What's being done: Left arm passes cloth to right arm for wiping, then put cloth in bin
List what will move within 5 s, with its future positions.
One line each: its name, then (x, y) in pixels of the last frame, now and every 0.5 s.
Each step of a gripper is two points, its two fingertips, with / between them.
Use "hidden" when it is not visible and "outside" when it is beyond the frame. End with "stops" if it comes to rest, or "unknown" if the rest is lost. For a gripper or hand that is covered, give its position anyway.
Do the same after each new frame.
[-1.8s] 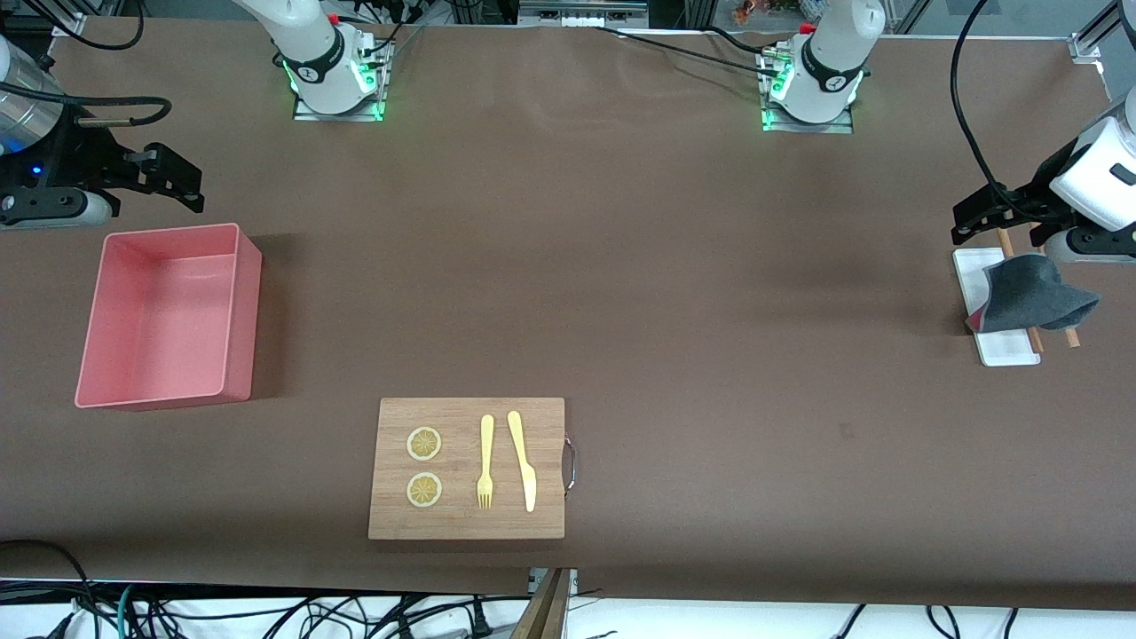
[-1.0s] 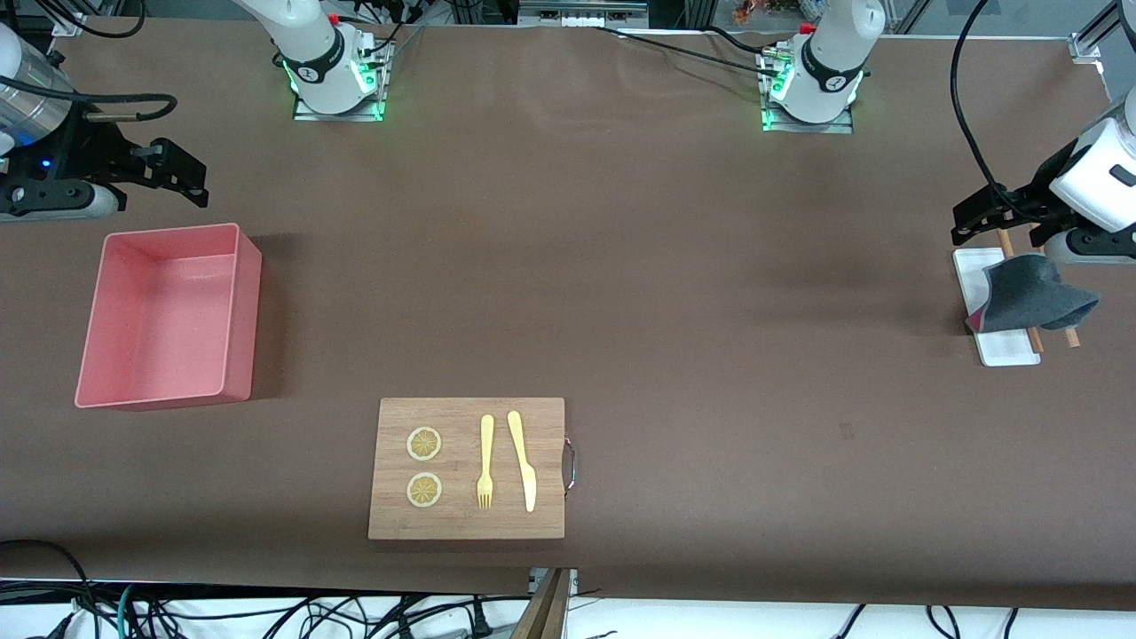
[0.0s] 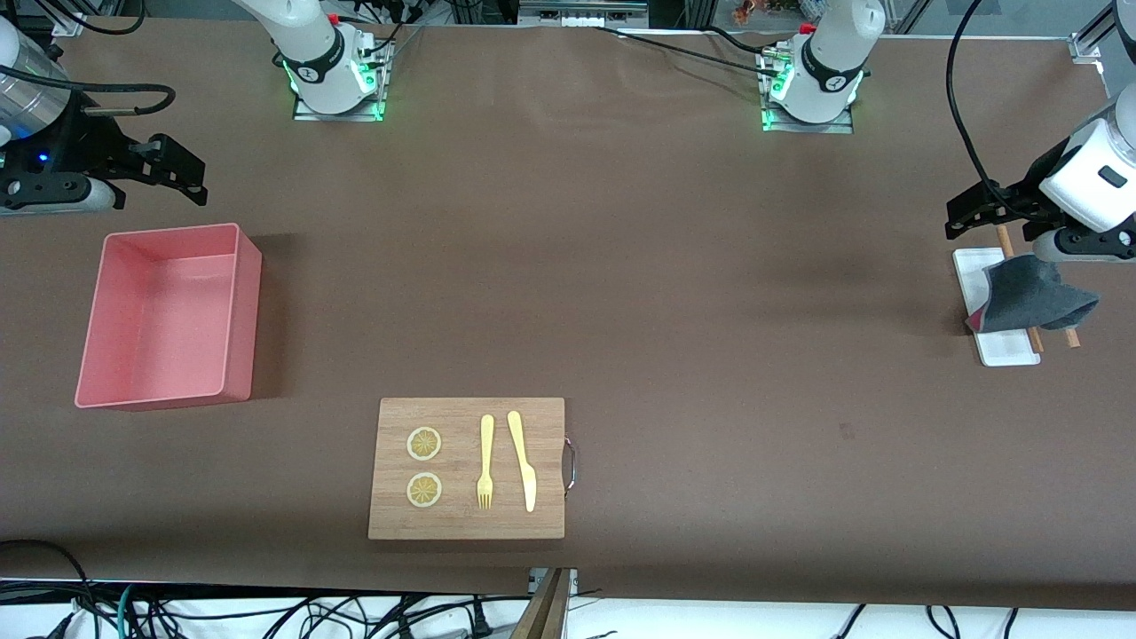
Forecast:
grey and pink cloth: (1031, 295) (1031, 295) (1031, 295) (1031, 295) (1031, 295) (1031, 295) (1031, 295) (1034, 297) (1051, 306) (1052, 291) (905, 280)
robot's left gripper: (950, 231)/(1021, 233) (949, 230)/(1021, 231) (990, 228)/(1062, 233) (1093, 235)/outside (1106, 253)/outside (1083, 278)/(1112, 322) (1076, 290)/(1094, 320) (1082, 308)/(1083, 309) (1127, 312)/(1128, 314) (1109, 277)/(1110, 278) (965, 245)/(966, 246)
robot's right gripper: (125, 202)/(200, 199) (126, 202)/(201, 199) (126, 203)/(201, 199) (126, 203)/(201, 200) (123, 203)/(198, 200) (123, 204)/(197, 201) (123, 204)/(197, 201) (122, 204)/(196, 201) (122, 204)/(196, 201) (126, 207)/(199, 205) (188, 220)/(257, 212)

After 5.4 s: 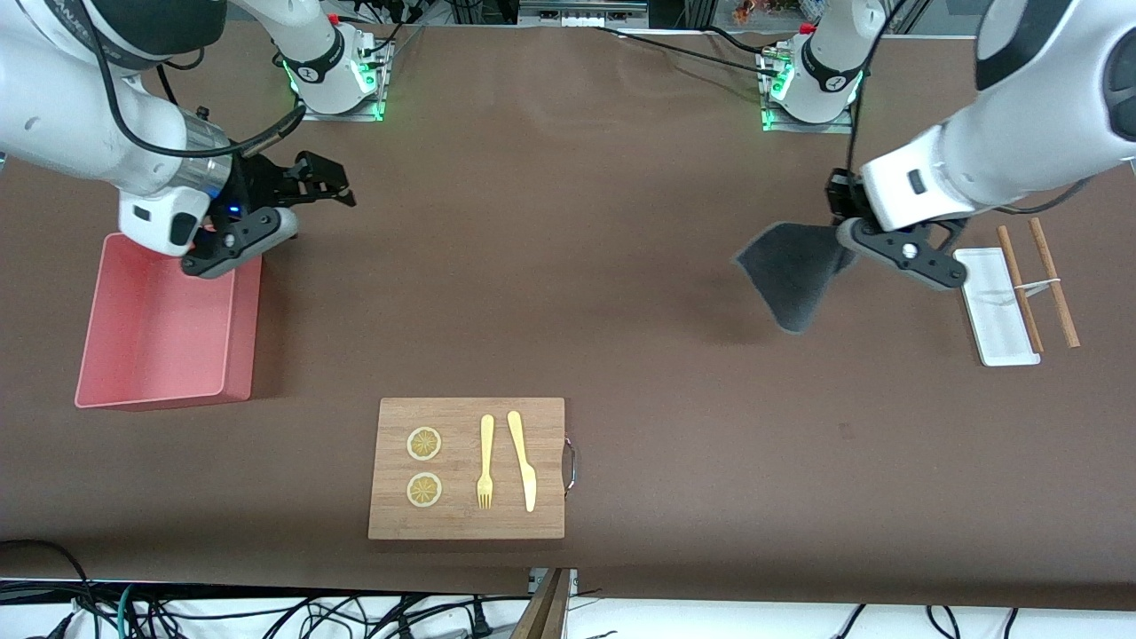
grey and pink cloth: (792, 272) (701, 275) (610, 279) (538, 281) (536, 276) (523, 280) (508, 286) (446, 298) (393, 310) (361, 321) (373, 332)
robot's left gripper: (834, 221)/(836, 222) (708, 206)/(710, 207) (571, 198)/(573, 199) (521, 220)/(523, 220) (519, 219)/(520, 220) (519, 220)/(520, 220) (515, 211)/(538, 222) (624, 214)/(682, 235) (754, 249)/(820, 261) (933, 252)/(1011, 262) (972, 234)/(1049, 240)
robot's right gripper: (299, 231)/(352, 200) (393, 283)/(415, 226) (443, 318)/(453, 258) (526, 312)/(533, 253) (528, 309)/(533, 258) (525, 295)/(526, 290) (501, 307)/(501, 305) (436, 322)/(437, 319) (359, 318)/(361, 316) (324, 308)/(326, 307) (360, 303)/(362, 302)

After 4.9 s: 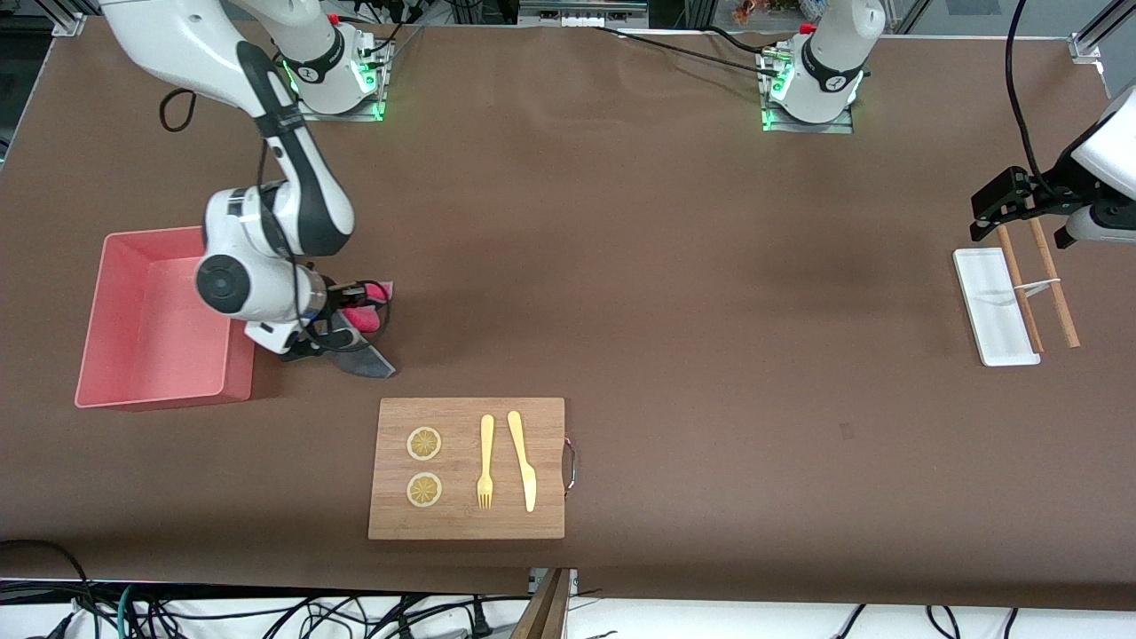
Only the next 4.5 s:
grey and pink cloth: (362, 332) (452, 329) (525, 314) (472, 316) (385, 324) (300, 327) (217, 301) (179, 292) (211, 311) (211, 311)
robot's left gripper: (974, 234)/(1052, 241) (968, 229)/(1043, 235) (1002, 220)/(1079, 224) (1002, 218)/(1079, 222) (1000, 216)/(1076, 220) (999, 216)/(1076, 220) (993, 215)/(1070, 220) stops
robot's right gripper: (353, 304)/(354, 303) (442, 290)/(443, 289) (524, 277)/(526, 277) (475, 292)/(476, 292) (364, 311)/(366, 311) (282, 293)/(283, 293) (170, 256)/(172, 255) (134, 251)/(157, 245) (104, 233)/(166, 222) (100, 179)/(172, 172)

